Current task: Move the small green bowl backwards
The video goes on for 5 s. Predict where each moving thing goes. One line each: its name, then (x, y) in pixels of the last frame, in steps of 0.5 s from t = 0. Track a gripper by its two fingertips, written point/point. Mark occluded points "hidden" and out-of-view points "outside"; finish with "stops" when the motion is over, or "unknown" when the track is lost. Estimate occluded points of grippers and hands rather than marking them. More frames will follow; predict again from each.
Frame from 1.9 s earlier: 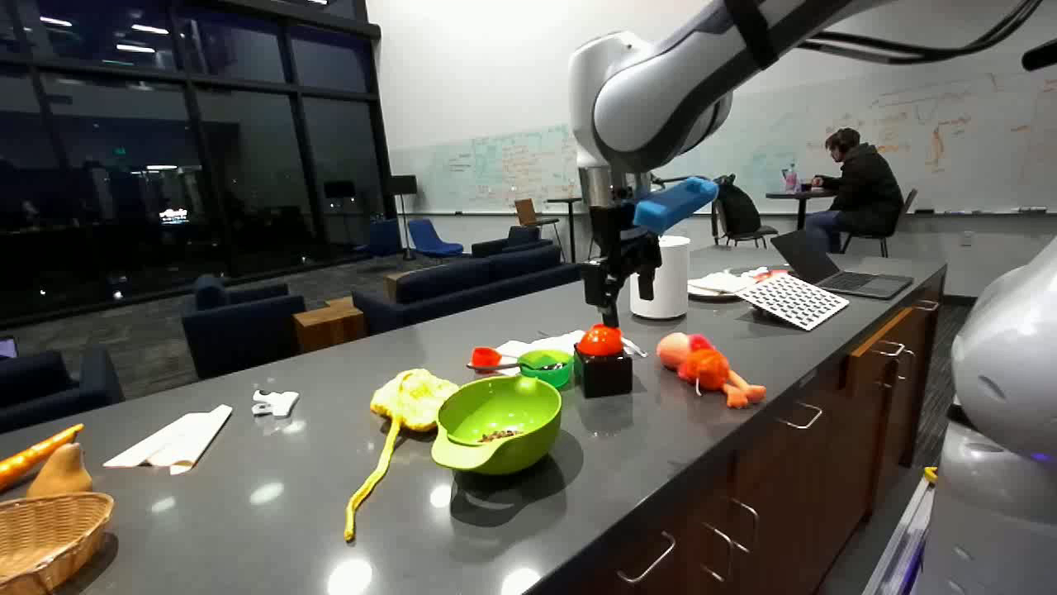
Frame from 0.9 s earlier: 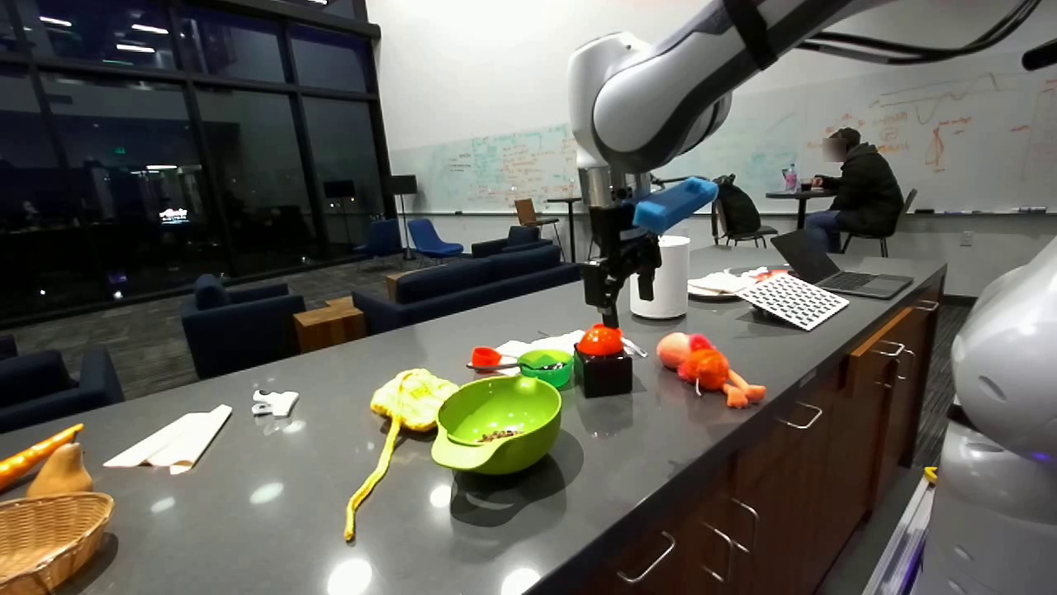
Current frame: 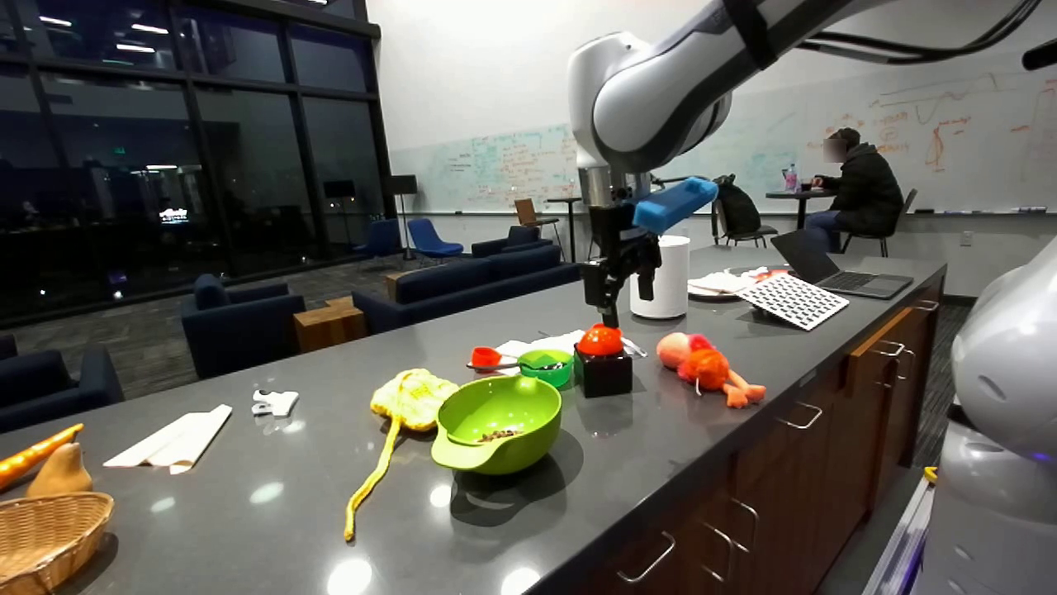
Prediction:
gripper: (644, 302)/(612, 327) (644, 302)/(612, 327) (639, 303)/(608, 328) (591, 298)/(569, 320) (539, 305)/(517, 322) (507, 307)/(484, 325) (509, 310)/(486, 327) (529, 325)/(513, 338) (543, 339)/(531, 350) (549, 356)/(540, 367) (547, 338)/(542, 352)

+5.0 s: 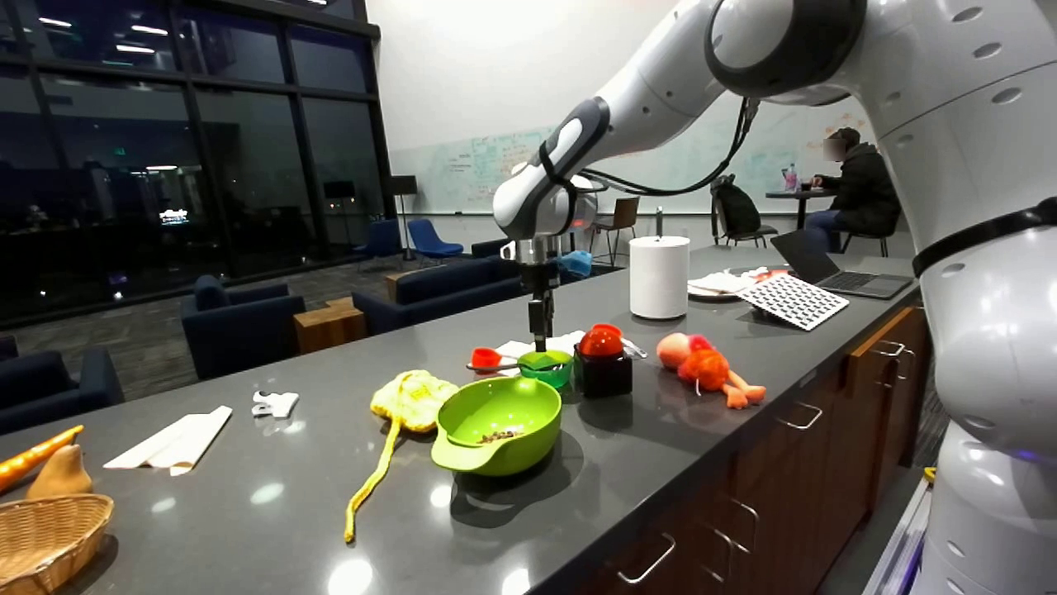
black spoon: (519, 367) (519, 367) (519, 367) (519, 367) (519, 367) (518, 367) (516, 365) (514, 363) (514, 355) (515, 347) (515, 345)
gripper: (547, 338)/(542, 352) (543, 332)/(538, 347) (547, 341)/(542, 355) (545, 342)/(540, 355) (541, 341)/(532, 352) (539, 339)/(530, 350) (542, 350)/(533, 360) (552, 363)/(543, 372) stops

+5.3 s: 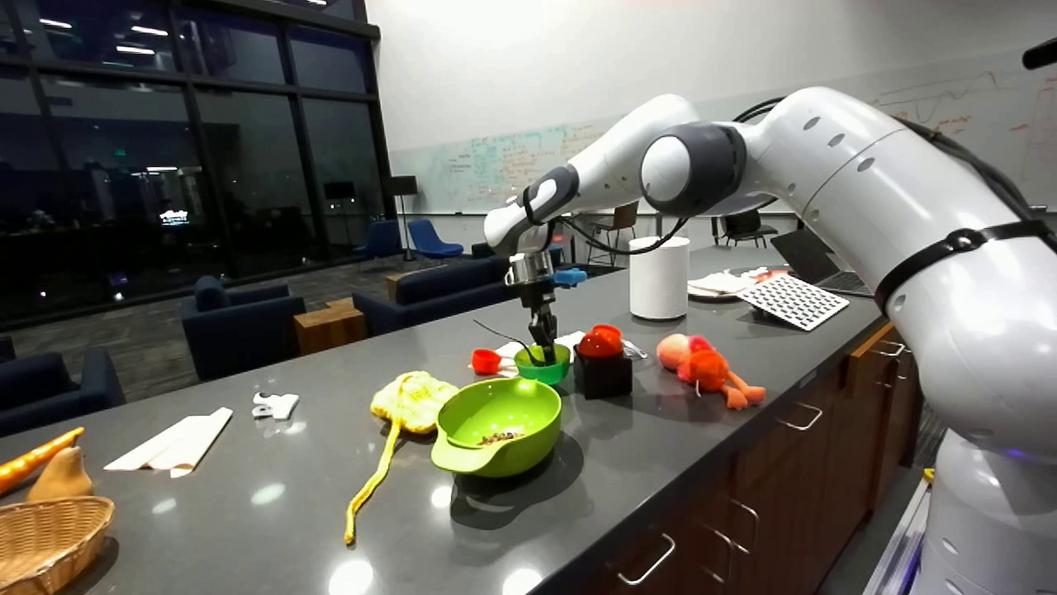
small green bowl: (542, 365) (545, 350) (548, 335) (555, 330) (578, 368) (600, 404) (605, 415) (610, 425) (614, 435) stops
black spoon: (515, 342) (519, 326) (522, 309) (531, 303) (560, 337) (586, 369) (586, 384) (586, 398) (586, 410) stops
gripper: (552, 361)/(551, 361) (551, 343)/(550, 344) (560, 321)/(560, 322) (567, 331)/(566, 331) (591, 372)/(589, 372) (631, 404)/(629, 405) (642, 424)/(640, 424) (646, 419)/(633, 423) (643, 393)/(612, 402) (612, 345)/(581, 363) (564, 326)/(532, 344)

